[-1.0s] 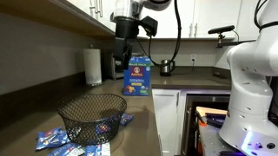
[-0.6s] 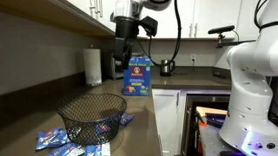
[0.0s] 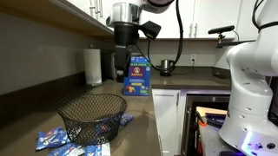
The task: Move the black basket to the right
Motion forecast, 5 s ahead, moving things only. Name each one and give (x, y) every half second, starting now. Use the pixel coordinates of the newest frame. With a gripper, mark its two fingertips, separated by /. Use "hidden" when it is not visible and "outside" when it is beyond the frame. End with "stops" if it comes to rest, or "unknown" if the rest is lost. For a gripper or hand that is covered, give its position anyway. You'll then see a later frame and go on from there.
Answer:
black wire basket: (92, 118) (92, 118) (92, 118) (92, 118) (92, 118) (105, 111) (105, 108) (102, 107) (95, 97) (87, 92) (84, 94)
blue snack packet: (105, 127) (105, 127) (105, 127) (105, 127) (105, 127) (112, 124) (115, 124) stops
blue snack packet: (123, 119) (123, 119) (123, 119) (123, 119) (123, 119) (129, 117) stops
gripper: (126, 77)/(121, 82) (126, 88)/(124, 97) (121, 98)/(122, 110) (119, 105)/(127, 119) (121, 111)/(129, 120) (124, 116)/(128, 120) (124, 111)/(125, 112) (120, 104)/(121, 105) (113, 94)/(114, 95) (102, 90)/(103, 90) (97, 92)/(98, 93)

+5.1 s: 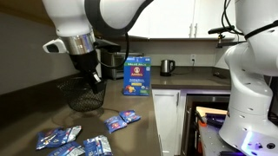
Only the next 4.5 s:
black wire basket: (83, 94) (82, 96) (80, 98) (79, 100) stops
gripper: (97, 93)/(97, 93) (95, 94)/(95, 95) (92, 96)/(92, 97) (90, 97)/(91, 98) (87, 94)/(92, 100) (84, 89)/(93, 99) (86, 89)/(96, 99) (90, 89)/(100, 100) (93, 87)/(105, 98) (106, 86)/(120, 96)

